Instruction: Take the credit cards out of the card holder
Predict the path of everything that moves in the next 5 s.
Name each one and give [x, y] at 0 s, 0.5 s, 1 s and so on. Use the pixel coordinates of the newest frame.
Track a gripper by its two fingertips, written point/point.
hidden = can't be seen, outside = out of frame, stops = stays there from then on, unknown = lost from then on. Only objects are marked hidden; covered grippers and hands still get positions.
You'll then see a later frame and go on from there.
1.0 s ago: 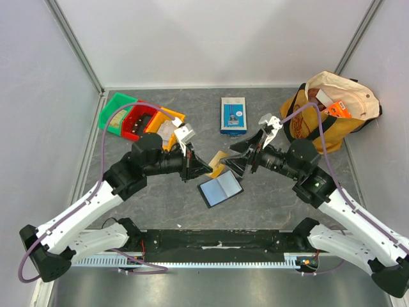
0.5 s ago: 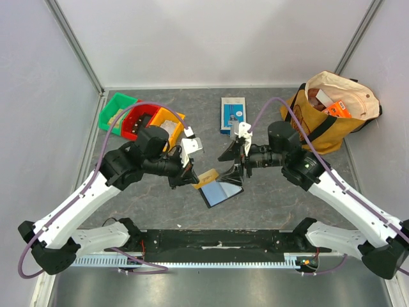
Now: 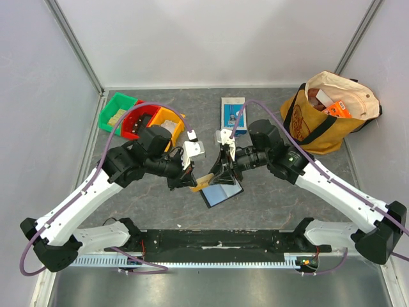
orange credit card: [203, 183] [205, 175] [207, 154] [203, 149] [196, 151] [192, 149] [158, 131] [123, 112] [116, 110] hidden hidden
robot's left gripper: [197, 184]/[197, 184] [182, 160]/[190, 171] [178, 156]/[186, 160] [191, 155]/[195, 155] [195, 154]/[196, 154] [192, 154]/[192, 154] [159, 133]/[159, 133] [122, 115]/[122, 115] [114, 111]/[114, 111] [113, 113]/[113, 111] [113, 126]/[117, 119]
robot's right gripper: [209, 182]/[208, 176] [209, 171]/[209, 171] [215, 153]/[215, 153] [211, 149]/[211, 149] [206, 152]/[206, 152] [207, 153]/[208, 153] [215, 159]/[228, 156] [223, 163]/[241, 156] [227, 164]/[246, 154] [229, 164]/[249, 154] [240, 160]/[262, 153]

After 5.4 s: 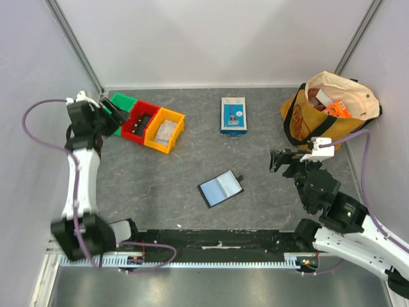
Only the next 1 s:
robot's left gripper: [116, 124]/[127, 114] [100, 154]/[120, 149] [110, 167]/[128, 161]
robot's right gripper: [272, 148]/[297, 149] [307, 150]/[332, 156] [324, 157]/[347, 165]

